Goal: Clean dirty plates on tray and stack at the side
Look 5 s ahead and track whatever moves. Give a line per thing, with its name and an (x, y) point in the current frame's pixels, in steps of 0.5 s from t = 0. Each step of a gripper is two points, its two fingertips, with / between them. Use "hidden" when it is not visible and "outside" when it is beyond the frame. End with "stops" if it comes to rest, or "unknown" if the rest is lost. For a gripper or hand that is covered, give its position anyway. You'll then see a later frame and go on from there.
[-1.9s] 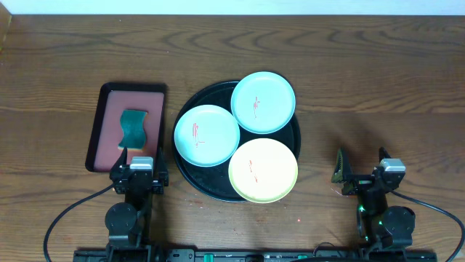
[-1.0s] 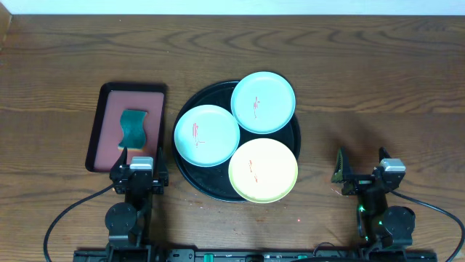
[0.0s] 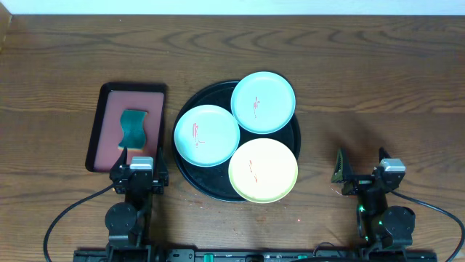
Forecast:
robot's left gripper: (128, 148)/(159, 150) (128, 148)/(159, 149) (127, 142)/(158, 143) (127, 117)/(159, 119) (136, 108)/(165, 110) (134, 110)/(163, 110) (99, 124)/(129, 114) (105, 128)/(133, 120) (108, 129)/(135, 121) (107, 125)/(134, 118) (117, 130)/(140, 127)
robot's right gripper: (341, 149)/(379, 149) (345, 147)/(382, 149) (339, 140)/(376, 139) (331, 100)/(369, 96) (308, 95)/(341, 91) (283, 101)/(312, 96) (236, 116)/(256, 113) (231, 138)/(244, 137) (233, 136)/(242, 136) (237, 137)/(237, 137) (237, 137)/(237, 137)

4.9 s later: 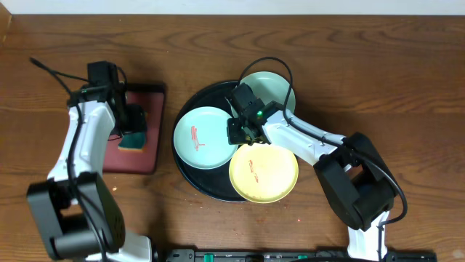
green sponge: (133, 130) (133, 130) (132, 130) (134, 126) (150, 122) (176, 129) (202, 136) (200, 140) (198, 145) (201, 140) (203, 135)
robot's left gripper: (112, 129)/(138, 125) (128, 130)/(144, 129) (132, 131)/(134, 131) (133, 131)/(135, 130) (157, 115)/(159, 115) (188, 136)/(190, 136) (204, 137)/(206, 136) (192, 138)/(194, 137) (202, 146)/(204, 146) (185, 135)/(187, 135) (197, 141)/(199, 141)

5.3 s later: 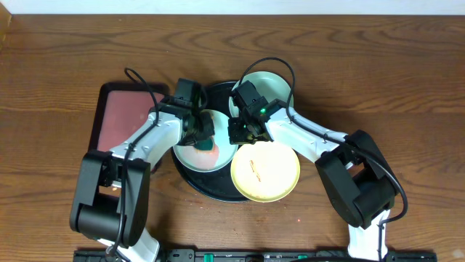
green sponge: (205, 132) (183, 117) (161, 108) (154, 109) stops
light blue plate: (206, 140) (205, 141) (208, 129) (212, 120) (213, 118) (214, 117) (246, 110) (296, 105) (332, 123) (336, 131) (335, 133)
robot's left gripper: (204, 133)/(206, 132) (182, 115)/(184, 114) (150, 105)/(152, 104) stops
robot's right gripper: (236, 138)/(236, 138) (236, 137)/(236, 137) (237, 119)/(237, 119) (241, 105)/(241, 105) (242, 100)/(242, 100) (241, 107)/(241, 107) (255, 104)/(255, 104) (342, 104)/(342, 104) (366, 134)/(366, 134) (368, 140)/(368, 140) (351, 139)/(362, 144)

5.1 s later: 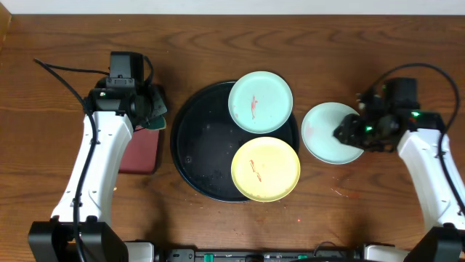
green sponge: (154, 110) (154, 110) (154, 110) (154, 114) (172, 123) (201, 137) (214, 151) (221, 158) (218, 153) (215, 151) (215, 150)
yellow plate: (266, 170) (266, 170) (268, 169) (239, 164) (228, 164) (228, 162) (230, 164) (230, 162) (227, 158) stops
robot's left gripper: (149, 107)/(152, 107) (149, 107)/(152, 107) (149, 108)/(152, 107) (150, 112)/(152, 111) (167, 118)/(169, 117) (209, 146)/(211, 145) (218, 157)/(220, 157) (226, 162)/(228, 163) (217, 152)/(219, 152) (211, 155)/(214, 155) (219, 153)/(221, 153)
robot's right gripper: (337, 134)/(349, 138) (298, 158)/(313, 158) (300, 166)/(300, 166) (260, 154)/(260, 154) (259, 160)/(259, 160) (259, 160)/(259, 160) (260, 160)/(260, 160) (262, 159)/(262, 159) (257, 152)/(257, 152) stops

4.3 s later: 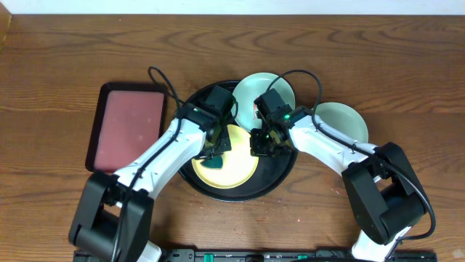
green sponge: (215, 151) (215, 150) (216, 150) (216, 150) (222, 150) (223, 146) (201, 135) (182, 126) stops
yellow plate: (225, 156) (225, 155) (225, 154) (225, 152) (226, 151) (227, 151) (227, 151) (226, 151) (230, 144) (240, 130) (251, 125)
robot's left gripper: (212, 150)/(215, 149) (214, 157)/(216, 157) (232, 151)/(234, 151) (206, 149)/(208, 149) (228, 150)/(230, 150) (220, 144)/(222, 143) (191, 126)/(193, 125) (175, 124)/(177, 124) stops
robot's right gripper: (257, 153)/(257, 153) (257, 153)/(257, 153) (259, 153)/(259, 153) (258, 153)/(258, 153) (259, 152)/(259, 152) (259, 152)/(259, 152) (259, 152)/(259, 152) (257, 153)/(258, 154) (257, 150)/(257, 150) (276, 118)/(276, 118) (276, 116)/(276, 116)

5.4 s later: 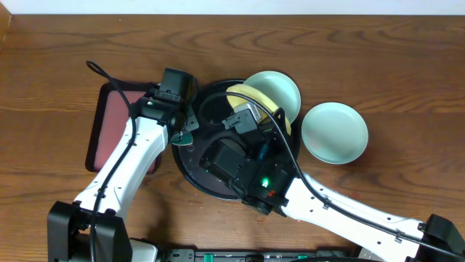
green sponge: (185, 126) (185, 126) (185, 126) (185, 126) (185, 125) (185, 124) (185, 124) (185, 124) (185, 124) (190, 124) (216, 130)
light blue plate: (268, 102) (268, 102) (268, 102) (268, 102) (268, 102) (268, 102) (264, 104) (252, 115) (242, 127) stops
yellow plate: (259, 114) (262, 119) (298, 122) (343, 126) (335, 132) stops
robot's left gripper: (178, 124)/(180, 123) (178, 124)/(180, 123) (178, 124)/(180, 123) (178, 124)/(180, 123) (178, 124)/(181, 123) (179, 122)/(181, 122) (179, 122)/(181, 122) (179, 122)/(181, 122) (179, 122)/(181, 122) (185, 121)/(187, 120) (214, 127)/(216, 128)
robot's right gripper: (281, 111)/(281, 111) (275, 123)/(275, 123) (341, 115)/(341, 115) (377, 139)/(377, 139) (347, 114)/(361, 119) (295, 83)/(315, 82) (298, 91)/(303, 90) (280, 107)/(280, 107) (265, 122)/(274, 122) (273, 130)/(273, 130) (272, 129)/(272, 129)

